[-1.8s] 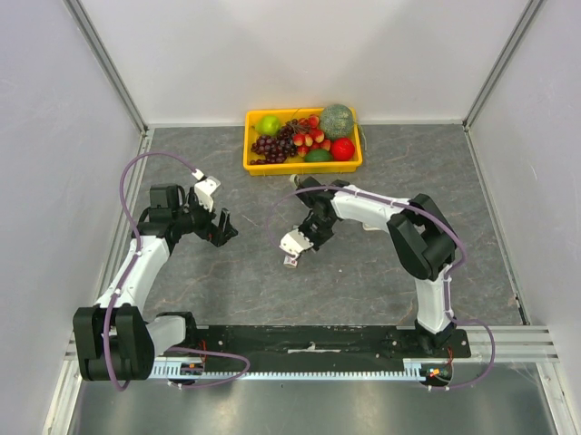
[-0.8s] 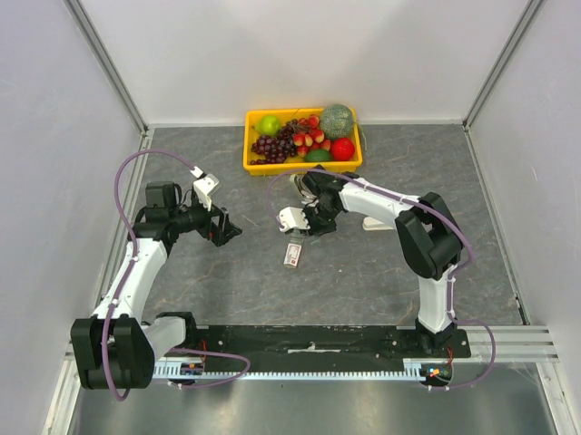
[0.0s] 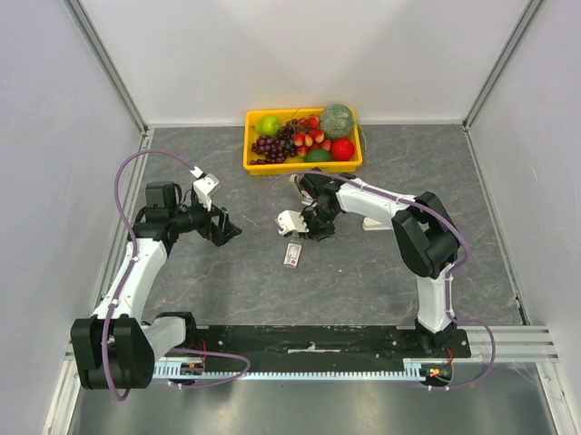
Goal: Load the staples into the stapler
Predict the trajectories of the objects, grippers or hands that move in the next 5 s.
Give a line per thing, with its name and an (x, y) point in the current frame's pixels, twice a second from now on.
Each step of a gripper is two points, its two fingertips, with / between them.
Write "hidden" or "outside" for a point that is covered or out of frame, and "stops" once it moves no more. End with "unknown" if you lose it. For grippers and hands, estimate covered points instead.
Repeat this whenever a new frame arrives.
silver staple strip: hidden hidden (322, 248) (321, 249) (320, 250) (320, 250) (317, 239) (322, 193) (322, 197) stops
robot's right gripper: (315, 241)/(313, 238) (317, 244)/(315, 238) (320, 250)/(324, 242) (315, 251)/(320, 244) (316, 253)/(322, 246) (317, 250)/(319, 248) (316, 238)/(317, 237) (320, 186)/(321, 184) (319, 198)/(319, 197) (322, 196)/(322, 195) (323, 196)/(323, 194)

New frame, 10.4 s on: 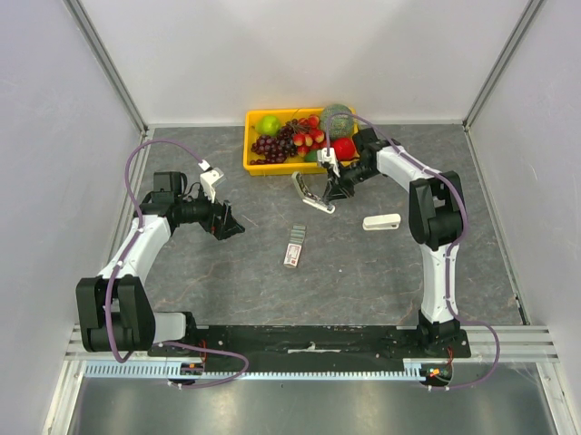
robot's right gripper: (324, 200)/(324, 198) (324, 200)/(324, 198) (325, 200)/(325, 199) (323, 199)/(323, 198) (323, 198)/(323, 197) (324, 198)/(324, 197) (322, 187)/(323, 186) (323, 198)/(324, 197) stops

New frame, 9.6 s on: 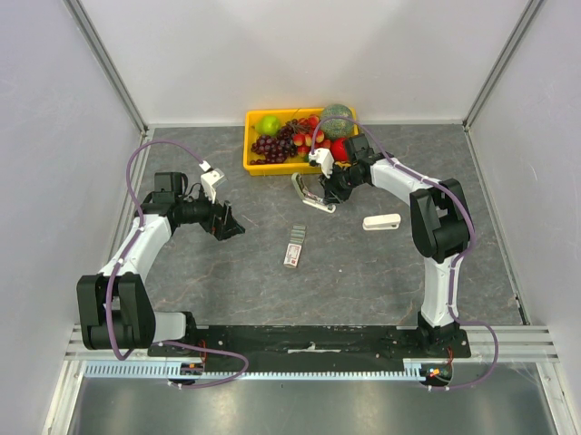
olive and white stapler: (311, 195) (311, 195) (311, 195) (311, 195) (311, 195) (311, 195) (311, 196) (312, 201) (316, 225) (319, 230) (320, 230)
silver staple strip: (323, 202) (323, 202) (323, 202) (323, 202) (323, 202) (323, 202) (324, 203) (325, 207) (330, 229) stops
robot's left gripper: (229, 214)/(244, 229) (229, 214)/(244, 229) (229, 214)/(244, 229) (229, 211)/(245, 227) (237, 198)/(249, 215) (239, 199)/(251, 215) (240, 197)/(252, 213) (248, 196)/(257, 213) (280, 209)/(282, 226) (299, 212)/(299, 226) (302, 218)/(302, 225)
robot's right gripper: (325, 202)/(326, 199) (324, 202)/(326, 199) (324, 203)/(326, 198) (332, 197)/(335, 190) (333, 211)/(336, 202) (326, 208)/(329, 199) (324, 206)/(326, 201) (328, 206)/(328, 206) (331, 228)/(331, 228) stops

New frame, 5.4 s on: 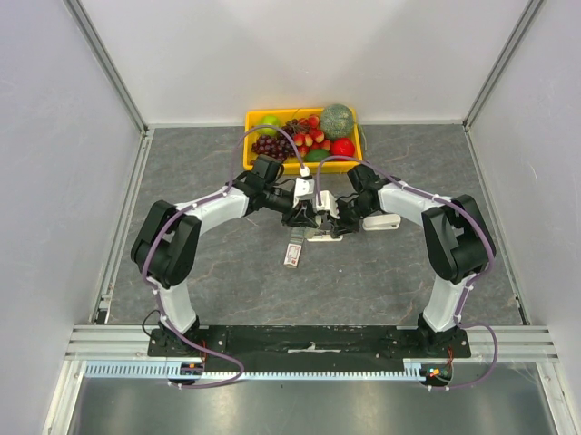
robot's left gripper: (319, 220)/(318, 227) (322, 218)/(321, 239) (322, 220)/(322, 242) (320, 219)/(321, 240) (321, 228)/(323, 246) (323, 235)/(324, 243) (325, 235)/(325, 242) (324, 235)/(325, 242) (324, 235)/(325, 242) (323, 232)/(324, 245) (304, 205)/(312, 231)
robot's right gripper: (331, 233)/(331, 233) (331, 233)/(331, 233) (339, 239)/(338, 232) (348, 238)/(346, 227) (340, 220)/(340, 219) (336, 230)/(336, 230) (331, 239)/(331, 239) (328, 240)/(328, 240) (327, 239)/(327, 239) (336, 227)/(338, 226) (373, 201)/(390, 185)

